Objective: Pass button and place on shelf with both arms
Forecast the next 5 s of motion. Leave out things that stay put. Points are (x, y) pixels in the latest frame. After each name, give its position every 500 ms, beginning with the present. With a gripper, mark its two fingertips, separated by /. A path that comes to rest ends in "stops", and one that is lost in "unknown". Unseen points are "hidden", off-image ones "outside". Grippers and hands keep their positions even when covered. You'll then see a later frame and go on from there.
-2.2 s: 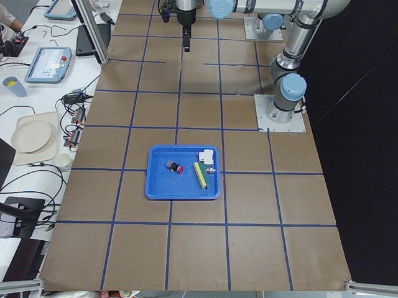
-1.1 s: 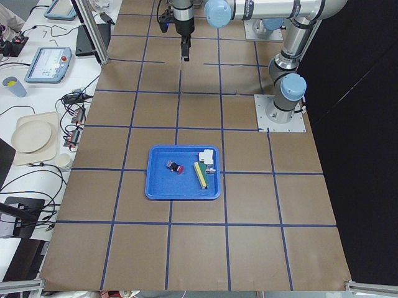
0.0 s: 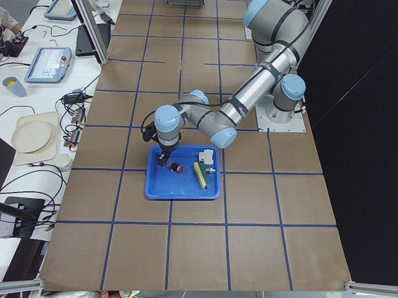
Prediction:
red and black push button: (175, 167) (175, 167) (175, 167) (176, 166) (176, 165) (176, 163) (178, 144) (182, 101) (186, 59) (189, 30) (191, 23)
robot's left gripper: (165, 162)/(175, 146) (166, 170)/(178, 155) (167, 171)/(179, 157) (170, 175)/(181, 161) (175, 174)/(184, 161) (178, 170)/(181, 165) (176, 151)/(179, 146) (176, 89)/(181, 86) (183, 49)/(189, 48) (185, 27)/(191, 26) (187, 21)/(193, 20)
robot's right gripper: outside outside outside outside outside outside outside outside outside (187, 1)/(202, 4) (183, 1)/(199, 3)

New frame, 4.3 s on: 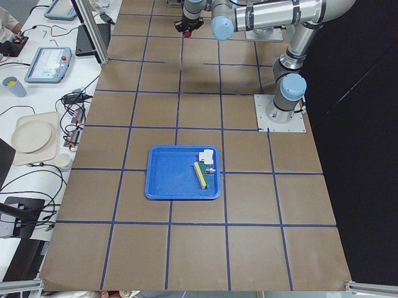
red and black push button: (188, 32) (190, 25) (193, 18) (194, 15) (194, 15) (194, 15) (194, 15) (194, 15) (193, 14) (192, 14) hidden
robot's left gripper: (184, 35)/(189, 34) (187, 22)/(192, 22) (189, 19)/(195, 18) (191, 18)/(197, 18) (190, 17)/(196, 17) (190, 18)/(196, 17) (190, 18)/(196, 17) (190, 17)/(196, 17) (190, 17)/(196, 17) (187, 16)/(199, 16) (176, 20)/(192, 17)
robot's right gripper: outside/(204, 3) (184, 1)/(200, 4) (182, 4)/(198, 7) (182, 8)/(198, 9) (181, 7)/(196, 9) (182, 10)/(198, 12) (183, 10)/(199, 12) (185, 12)/(196, 13) (187, 12)/(194, 13) (187, 12)/(194, 13) (184, 9)/(191, 10)

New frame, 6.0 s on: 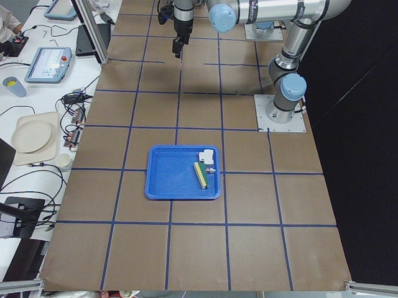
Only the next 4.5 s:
robot's left gripper: (178, 58)/(185, 46) (186, 55)/(191, 43) stops

